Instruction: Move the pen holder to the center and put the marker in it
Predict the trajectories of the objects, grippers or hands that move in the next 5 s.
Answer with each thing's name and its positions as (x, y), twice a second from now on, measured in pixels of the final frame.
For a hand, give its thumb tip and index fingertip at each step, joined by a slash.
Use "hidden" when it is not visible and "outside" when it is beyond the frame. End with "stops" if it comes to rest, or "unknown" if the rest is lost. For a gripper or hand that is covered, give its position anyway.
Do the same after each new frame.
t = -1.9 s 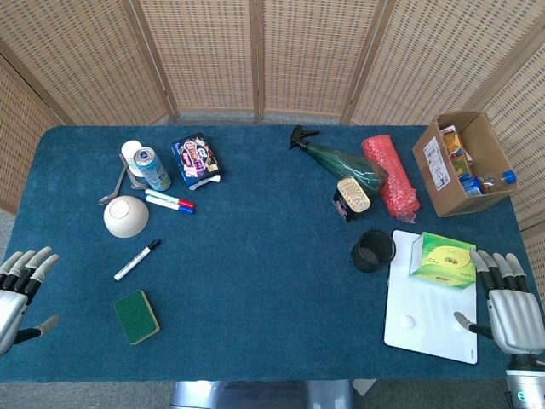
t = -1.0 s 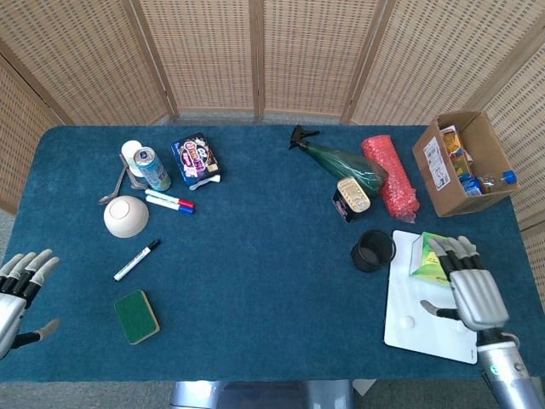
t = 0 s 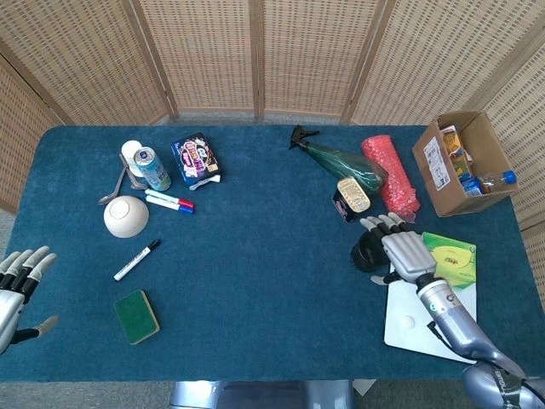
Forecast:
black pen holder: (373, 251) (373, 251) (370, 254) (322, 269) (258, 287) (225, 288) (227, 282) stops
left hand: (57, 318)/(56, 255) (58, 317)/(57, 255) (60, 317)/(60, 255) (62, 319)/(63, 257) (63, 322)/(64, 259) (61, 321)/(61, 258) (58, 320)/(57, 257) (58, 321)/(57, 257) (64, 324)/(63, 261) (66, 320)/(65, 256) (73, 308)/(72, 245)
right hand: (371, 278)/(361, 221) (367, 273)/(359, 230) (364, 273)/(359, 236) (320, 292)/(304, 255) (259, 310)/(234, 276) (226, 311)/(199, 276) (227, 305)/(194, 263) (252, 288)/(217, 237) (313, 255)/(295, 197) (408, 260)/(414, 202) (442, 279)/(460, 221)

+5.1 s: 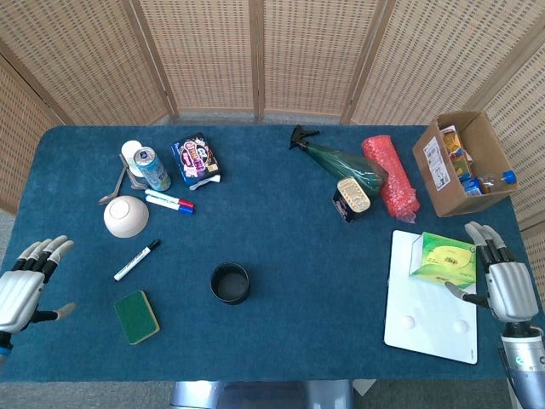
white marker with black cap: (137, 260) (137, 260) (137, 260) (137, 260) (137, 260) (137, 260) (138, 259) (140, 258) (141, 258) (141, 258) (150, 259)
left hand: (74, 305)/(73, 242) (100, 289)/(97, 231) (117, 282)/(116, 233) (123, 280)/(126, 240) (126, 276)/(130, 238) (130, 274)/(136, 239) (136, 274)/(145, 239) (147, 274)/(159, 239) (146, 273)/(159, 239) (146, 272)/(158, 239) (160, 275)/(174, 242)

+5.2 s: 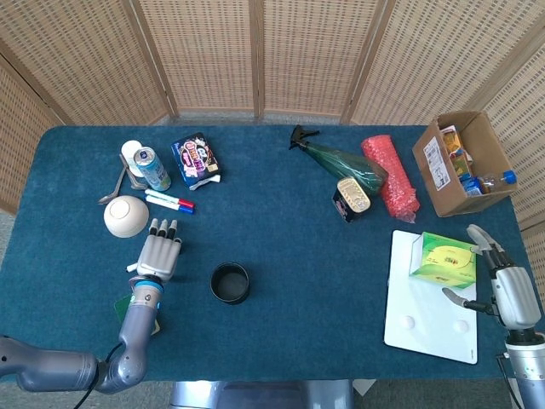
white marker with black cap: (154, 260) (159, 262) (159, 262) (159, 262) (159, 262) (159, 263) (160, 263) (160, 261) (162, 259) (172, 258) (187, 257)
left hand: (166, 276)/(181, 243) (171, 280)/(186, 245) (160, 276)/(170, 239) (163, 277)/(171, 244) (165, 273)/(173, 248) (166, 272)/(173, 253) (167, 271)/(174, 256) (168, 267)/(174, 255) (171, 264)/(175, 254) (180, 264)/(182, 254) (192, 263)/(194, 254)

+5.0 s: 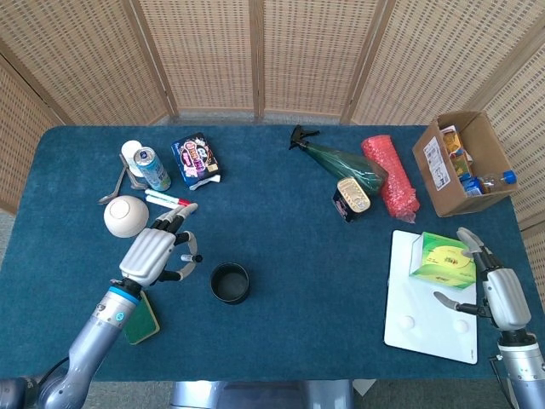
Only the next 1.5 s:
white marker with black cap: (187, 257) (213, 278) (229, 284) (235, 276)
left hand: (192, 263)/(194, 254) (212, 284)/(212, 273) (224, 288)/(232, 268) (213, 280)/(226, 247)

